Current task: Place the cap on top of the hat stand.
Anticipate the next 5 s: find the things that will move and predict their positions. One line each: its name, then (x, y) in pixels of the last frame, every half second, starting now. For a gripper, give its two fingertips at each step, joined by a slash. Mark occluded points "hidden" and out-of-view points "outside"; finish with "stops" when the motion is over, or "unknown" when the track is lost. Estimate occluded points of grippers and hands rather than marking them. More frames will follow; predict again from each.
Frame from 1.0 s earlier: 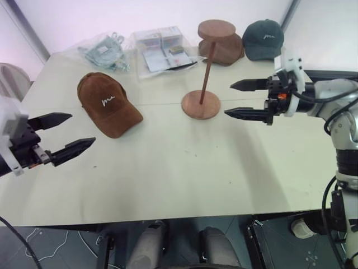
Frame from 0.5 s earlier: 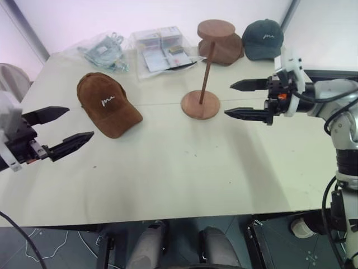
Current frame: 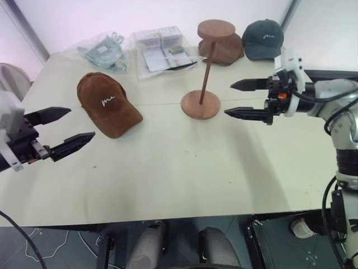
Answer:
brown baseball cap: (108, 104) (108, 104) (108, 104) (108, 104) (107, 104) (105, 103) (103, 95) (105, 75) (106, 56) (139, 11) (195, 9)
left gripper: (72, 110)/(95, 133) (88, 125)/(110, 148) (95, 121)/(112, 145) (105, 119)/(117, 140) (108, 119)/(116, 135) (106, 122)/(111, 129) (104, 117)/(107, 121) (104, 100)/(106, 104) (104, 83)/(106, 87) (130, 42)/(133, 46) (178, 35)/(180, 39)
right gripper: (230, 86)/(224, 111) (230, 86)/(223, 111) (228, 89)/(222, 113) (228, 89)/(222, 114) (229, 89)/(223, 114) (229, 88)/(223, 113) (230, 87)/(224, 112) (231, 86)/(225, 111) (233, 85)/(226, 110) (242, 80)/(235, 106) (251, 78)/(242, 103)

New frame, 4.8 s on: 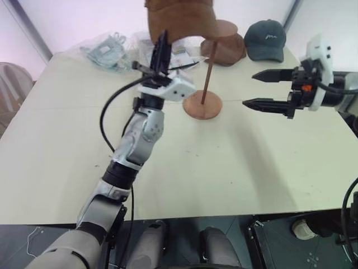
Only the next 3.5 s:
brown baseball cap: (181, 4) (217, 15) (216, 41) (216, 58) (216, 62) (214, 66) (211, 71) (209, 76)
left gripper: (165, 30)/(168, 35) (197, 41)/(199, 45) (199, 71)/(201, 75) (202, 91)/(203, 94) (200, 92)/(206, 102) (191, 97)/(204, 114) (175, 106)/(190, 124) (151, 109)/(171, 127)

